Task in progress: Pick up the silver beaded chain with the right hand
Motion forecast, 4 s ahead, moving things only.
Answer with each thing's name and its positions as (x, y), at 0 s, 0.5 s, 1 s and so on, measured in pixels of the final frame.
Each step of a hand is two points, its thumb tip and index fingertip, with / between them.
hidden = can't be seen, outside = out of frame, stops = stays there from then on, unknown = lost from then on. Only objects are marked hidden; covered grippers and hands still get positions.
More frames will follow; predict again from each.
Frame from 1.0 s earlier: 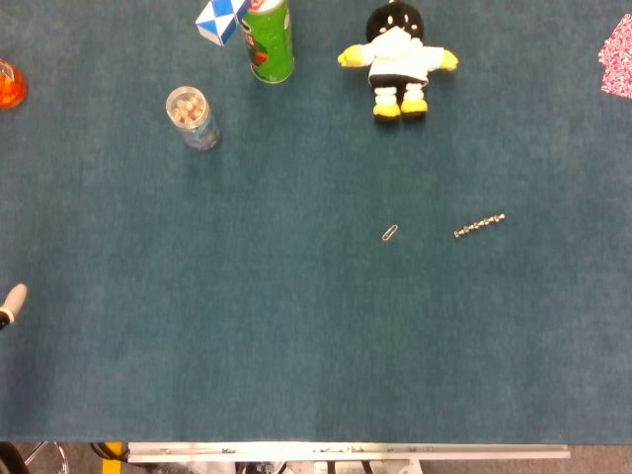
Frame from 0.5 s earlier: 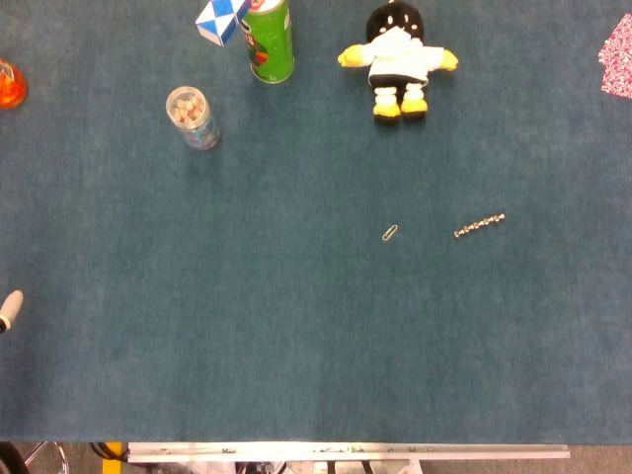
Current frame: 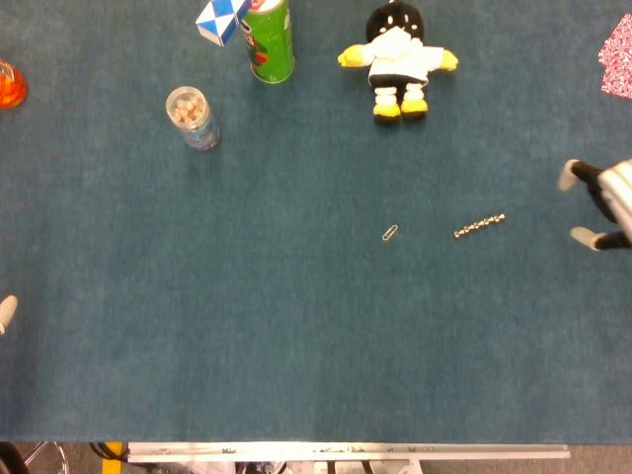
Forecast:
silver beaded chain: (479, 225) (479, 225) (479, 225) (479, 225) (478, 223) (479, 223) (467, 222) (439, 210) (417, 218)
right robot hand: (574, 232)/(563, 187) (529, 224)/(518, 192) (514, 228)/(506, 205) (504, 228)/(497, 208) (494, 223)/(489, 209) (495, 223)/(493, 210) (486, 222)/(484, 210) (455, 212)/(453, 201) (433, 221)/(429, 209)

